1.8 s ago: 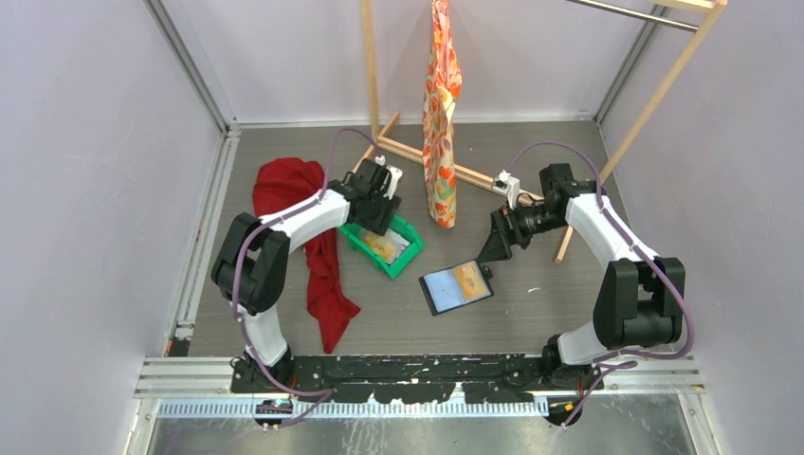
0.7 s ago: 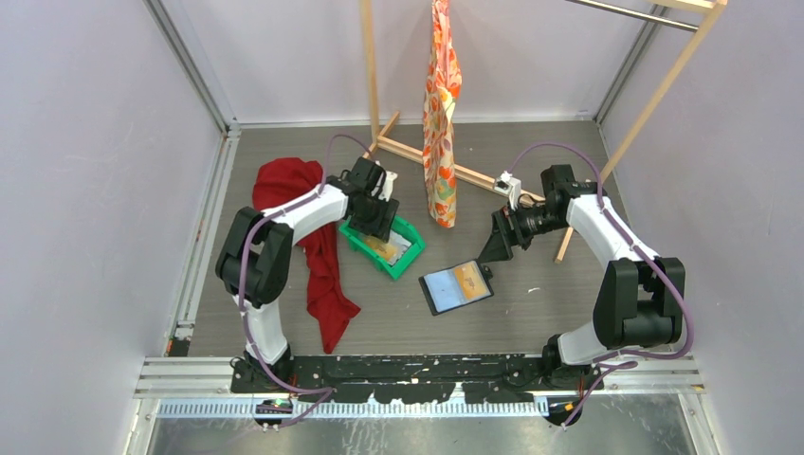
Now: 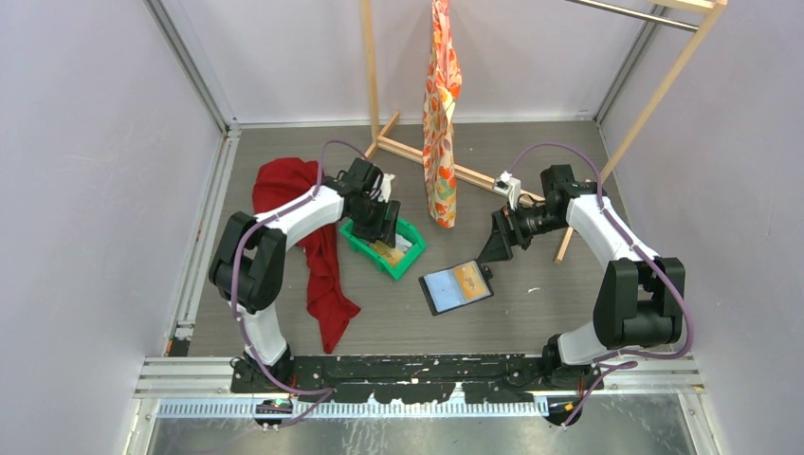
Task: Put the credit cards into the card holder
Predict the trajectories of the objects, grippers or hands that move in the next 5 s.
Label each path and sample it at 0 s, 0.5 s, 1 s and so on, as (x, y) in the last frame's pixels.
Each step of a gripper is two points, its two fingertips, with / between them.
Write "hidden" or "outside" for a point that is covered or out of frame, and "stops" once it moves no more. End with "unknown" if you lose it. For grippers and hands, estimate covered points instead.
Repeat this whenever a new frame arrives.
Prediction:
robot's left gripper: (376, 241)/(394, 245) (378, 243)/(394, 246) (386, 248)/(400, 249) (367, 221)/(382, 227) (372, 220)/(385, 227) (374, 220)/(380, 224) (365, 218)/(368, 220) (353, 218)/(357, 220) (357, 212)/(358, 213) (367, 219)/(368, 219) (372, 212)/(373, 212)
robot's right gripper: (480, 259)/(492, 247) (481, 259)/(493, 247) (481, 259)/(493, 247) (481, 259)/(493, 247) (481, 259)/(493, 247) (481, 259)/(493, 247) (481, 260)/(493, 247) (481, 260)/(493, 247) (481, 263)/(492, 250) (443, 257)/(448, 235) (386, 244)/(402, 231)

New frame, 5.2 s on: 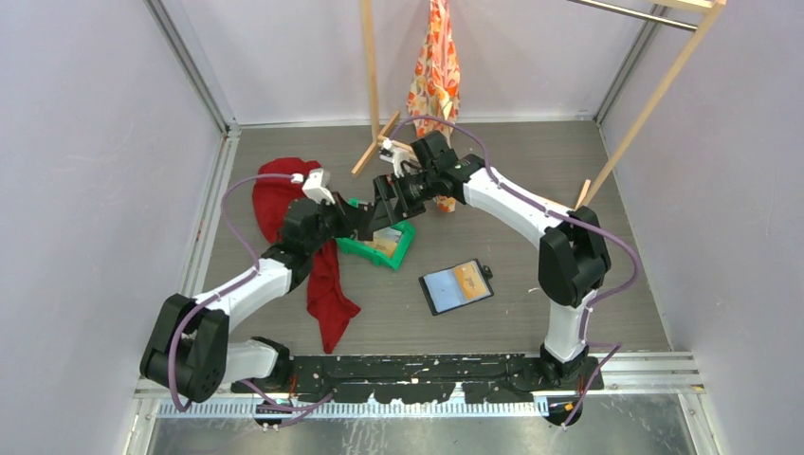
orange floral cloth: (436, 102) (432, 99) (430, 97) (430, 97) (430, 97) (437, 102) (445, 108) (451, 109) (450, 106) stops
robot's left gripper: (364, 212)/(365, 212) (363, 208)/(364, 208) (362, 211)/(363, 211) (362, 212)/(363, 211) (363, 214)/(363, 213) (364, 215)/(364, 214) (359, 227)/(371, 211) (369, 222)/(377, 205) stops
robot's right gripper: (371, 229)/(391, 221) (360, 228)/(384, 222) (359, 232)/(384, 228) (359, 232)/(380, 229) (360, 233)/(381, 229) (363, 232)/(377, 230) (368, 238)/(382, 235) stops

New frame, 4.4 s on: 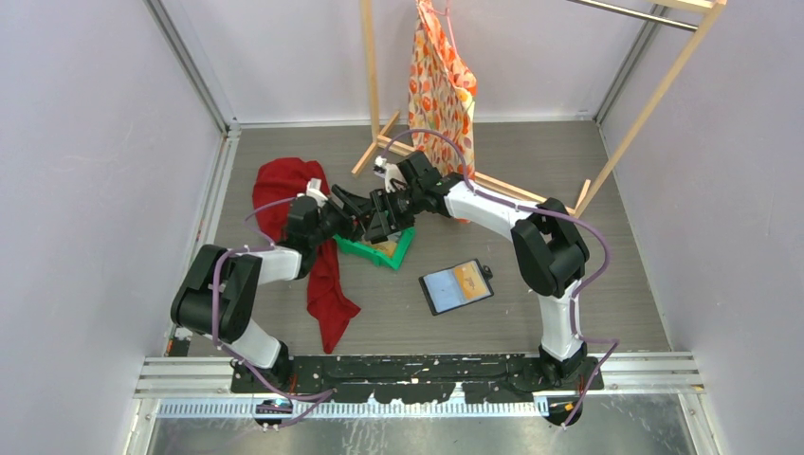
silver card with black stripe: hidden hidden hidden hidden hidden (374, 245) (371, 249) (362, 246) (359, 237) (386, 238) (431, 254)
green plastic bin: (377, 238) (374, 238) (372, 239) (370, 239) (369, 239) (373, 249) (373, 256) stops
orange credit card: (381, 243) (379, 243) (377, 244) (375, 244) (373, 244) (364, 249) (363, 256) stops
robot's left gripper: (376, 221)/(382, 204) (373, 225)/(383, 208) (372, 224)/(381, 208) (374, 225)/(380, 212) (377, 223)/(379, 219) (378, 224)/(379, 224) (374, 232)/(374, 231) (362, 225)/(362, 225) (356, 215)/(357, 215) (389, 214)/(390, 214) (435, 230)/(435, 230)
robot's right gripper: (367, 239)/(381, 235) (367, 241)/(381, 237) (365, 240)/(381, 237) (365, 244)/(382, 240) (366, 242)/(384, 238) (370, 236)/(389, 231) (372, 232)/(390, 226) (372, 231)/(388, 226) (378, 234)/(386, 224) (432, 267)/(431, 246) (451, 262)/(455, 250)

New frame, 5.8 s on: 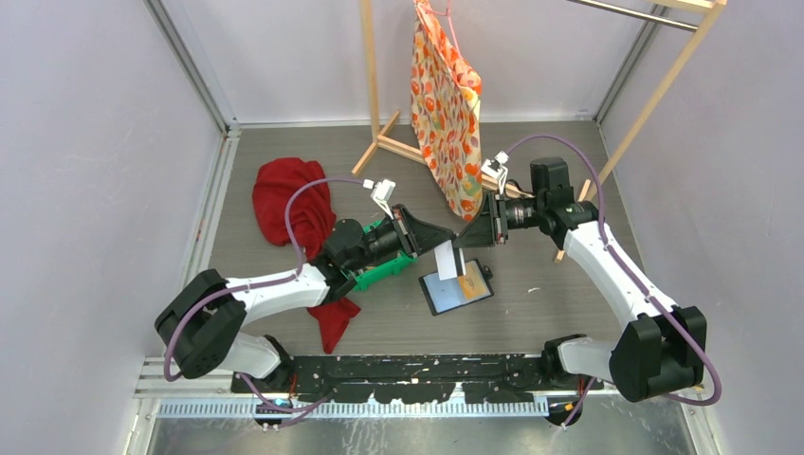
silver card with black stripe: (450, 260) (452, 265) (471, 290) (458, 270) (467, 267) (474, 258) (468, 261) (458, 268) (446, 268) (440, 275) (439, 283)
open black card holder: (456, 287) (456, 287) (456, 287) (456, 287) (456, 287) (455, 287) (452, 287) (443, 289) stops
robot's left gripper: (452, 232)/(452, 232) (443, 228)/(449, 230) (393, 259)/(411, 264) (407, 282)/(425, 287) (422, 297)/(437, 300) (456, 298)/(473, 316) (442, 294)/(456, 313) (421, 296)/(435, 309) (398, 300)/(420, 314) (388, 303)/(408, 305) (405, 301)/(418, 299)
robot's right gripper: (453, 244)/(454, 242) (457, 250)/(457, 250) (472, 277)/(472, 277) (462, 260)/(462, 260) (471, 257)/(471, 257) (480, 248)/(480, 248) (476, 250)/(476, 250) (465, 262)/(465, 262) (453, 259)/(453, 259) (448, 264)/(448, 264) (448, 274)/(448, 274)

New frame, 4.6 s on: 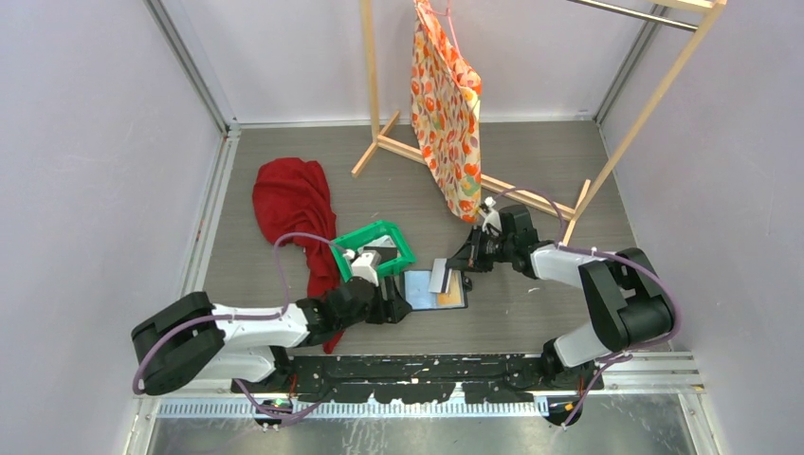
silver card with black stripe: (440, 277) (438, 284) (436, 287) (436, 288) (436, 288) (439, 291) (441, 292) (441, 295) (438, 300) stops
robot's left gripper: (390, 304)/(410, 305) (406, 300)/(418, 299) (407, 300)/(417, 298) (410, 300)/(418, 297) (409, 299)/(415, 297) (409, 299)/(414, 297) (409, 299)/(415, 297) (409, 299)/(418, 297) (427, 280)/(431, 279) (425, 290)/(426, 289) (425, 289)/(427, 289)
robot's right gripper: (448, 265)/(448, 265) (446, 274)/(446, 274) (444, 277)/(444, 277) (444, 277)/(444, 277) (444, 278)/(444, 278) (448, 283)/(448, 283) (450, 285)/(450, 285) (450, 286)/(450, 286) (448, 291)/(448, 291) stops

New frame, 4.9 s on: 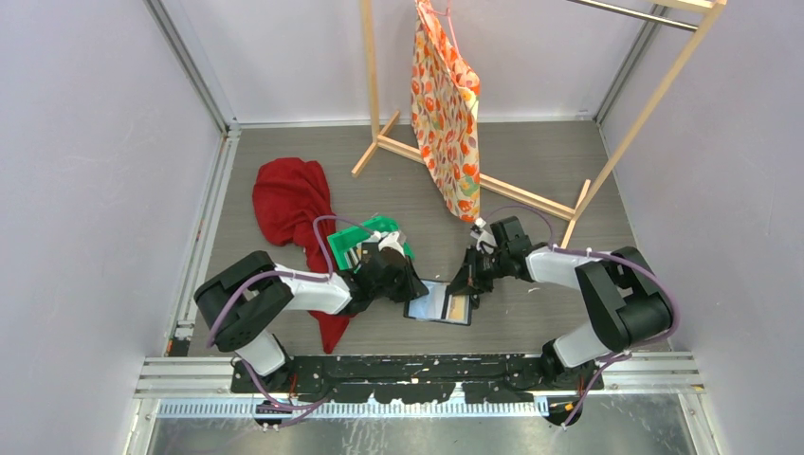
robot's left gripper: (425, 289)/(426, 289) (425, 288)/(429, 287) (409, 286)/(417, 285) (393, 291)/(403, 291) (392, 297)/(403, 297) (404, 304)/(416, 304) (408, 305)/(419, 304) (401, 299)/(413, 298) (395, 301)/(409, 300) (411, 298)/(428, 296) (416, 297)/(434, 295)
robot's right gripper: (448, 293)/(448, 293) (442, 293)/(442, 293) (432, 282)/(449, 286) (449, 270)/(451, 269) (458, 299)/(458, 299) (443, 299)/(443, 299) (435, 295)/(436, 294) (443, 305)/(443, 305) (436, 294)/(436, 290) (480, 296)/(482, 288) (482, 302)/(487, 295)

